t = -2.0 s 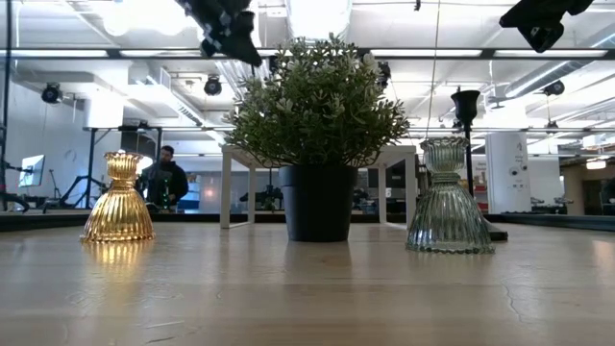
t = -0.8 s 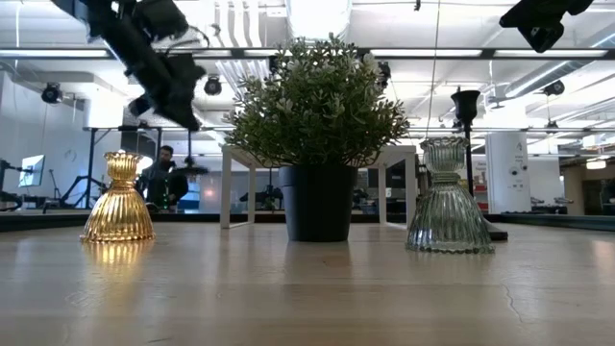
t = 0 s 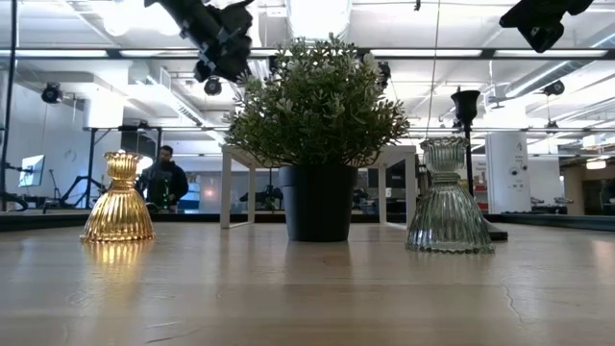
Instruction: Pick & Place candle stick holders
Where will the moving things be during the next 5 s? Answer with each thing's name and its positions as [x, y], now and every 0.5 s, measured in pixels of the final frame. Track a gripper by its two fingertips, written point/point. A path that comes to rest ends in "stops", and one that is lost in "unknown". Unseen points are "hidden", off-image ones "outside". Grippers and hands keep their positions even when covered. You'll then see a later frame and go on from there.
black metal candlestick holder: [248, 104] hidden hidden hidden [199, 141] [183, 167] [179, 179] stops
robot's left gripper: [254, 87]/[254, 86] [259, 93]/[259, 92] [257, 95]/[258, 94] [237, 104]/[238, 104] [206, 135]/[207, 135] [192, 166]/[193, 165] [188, 177]/[190, 177] [184, 179]/[187, 179] [185, 177]/[194, 176] [140, 156]/[155, 155] [150, 104]/[158, 85]

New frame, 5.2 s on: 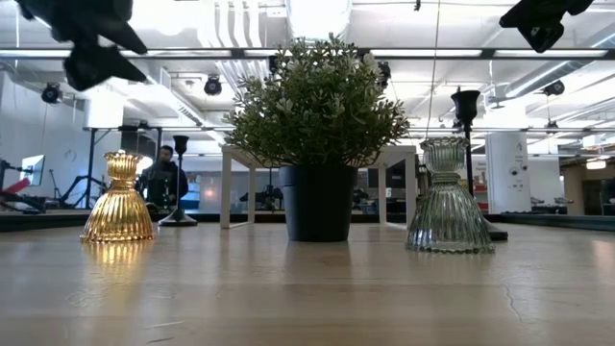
gold ribbed candle holder: [119, 198] [119, 198] [119, 198] [119, 198] [119, 198] [119, 198] [131, 198] [170, 146] [223, 90] hidden hidden
robot's left gripper: [144, 78]/[145, 52] [64, 38]/[33, 2] [58, 140]/[41, 125] [90, 172]/[84, 165] [113, 182]/[108, 176] [131, 187]/[128, 184] [151, 195]/[150, 194] [186, 143]/[189, 137] [240, 69]/[247, 66] [269, 103]/[276, 100] [272, 122]/[279, 120]

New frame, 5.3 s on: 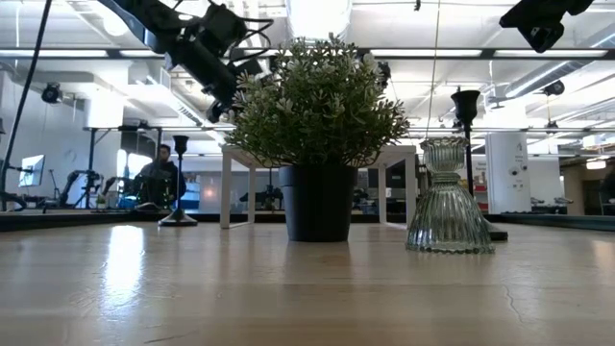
robot's left gripper: [266, 129]/[274, 127] [263, 130]/[271, 128] [262, 130]/[275, 126] [245, 94]/[258, 87] [223, 41]/[226, 21] [205, 30]/[203, 8] [183, 31]/[176, 8] [174, 49]/[166, 25] [176, 62]/[169, 37] [176, 61]/[169, 37] [176, 54]/[168, 29]
robot's right gripper: [501, 23]/[500, 24] [501, 23]/[500, 24] [501, 23]/[500, 24] [501, 23]/[500, 24] [501, 23]/[500, 24] [498, 19]/[497, 19] outside [425, 20]/[425, 21] outside outside outside

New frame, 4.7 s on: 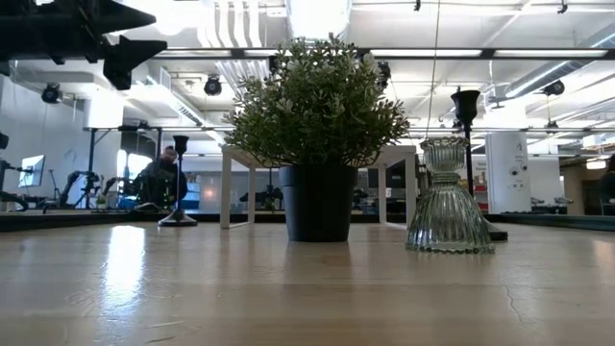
clear ribbed glass candle holder: hidden hidden hidden hidden hidden [600, 27] [485, 10] [410, 30] [369, 27] [346, 20] [346, 20]
robot's left gripper: [176, 60]/[169, 36] [176, 54]/[168, 30] [176, 54]/[168, 30] [176, 54]/[168, 30] [176, 54]/[168, 29] [178, 35]/[169, 11] [212, 11]/outside [222, 14]/outside [260, 7]/outside [320, 20]/outside [355, 20]/outside
robot's right gripper: outside outside outside outside outside outside outside [426, 13]/[426, 13] [375, 15]/[375, 16] [363, 5]/[362, 5] [364, 4]/[363, 5]

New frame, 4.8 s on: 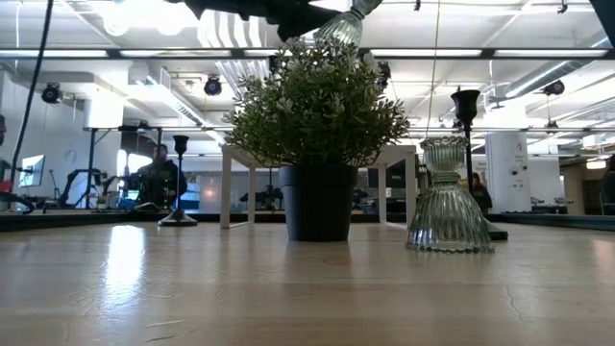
clear ribbed glass candle holder: [346, 20] [346, 20] [346, 19] [346, 19] [344, 16] [343, 17] [343, 18] [341, 19] [328, 24] [314, 29] [303, 34]
robot's left gripper: [342, 15]/outside [361, 28]/[361, 8] [364, 16]/[363, 6] [363, 17]/[363, 6] [363, 30]/outside [378, 30]/[380, 2] [375, 18]/[375, 5] [372, 26]/[372, 14] [358, 29]/[359, 19] [340, 22]/[342, 13] [321, 22]/[325, 14]
robot's right gripper: [364, 5]/[363, 5] [364, 2]/[363, 3] [364, 1]/[363, 1] outside outside outside outside outside/[356, 5] outside outside [498, 43]/[498, 45]

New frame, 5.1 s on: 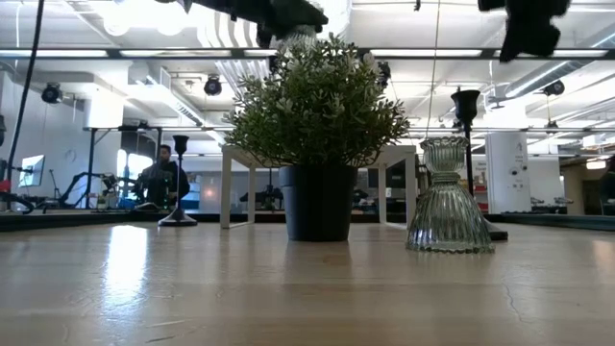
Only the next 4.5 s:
robot's left gripper: [321, 27]/[326, 20] [324, 52]/[333, 47] [331, 80]/[343, 78] [331, 97]/[343, 96] [327, 108]/[339, 107] [324, 119]/[335, 117] [319, 126]/[330, 125] [318, 131]/[329, 129] [321, 133]/[332, 131] [319, 137]/[332, 135]
robot's right gripper: [501, 61]/[501, 62] [498, 118]/[498, 118] [493, 115]/[493, 115] stops

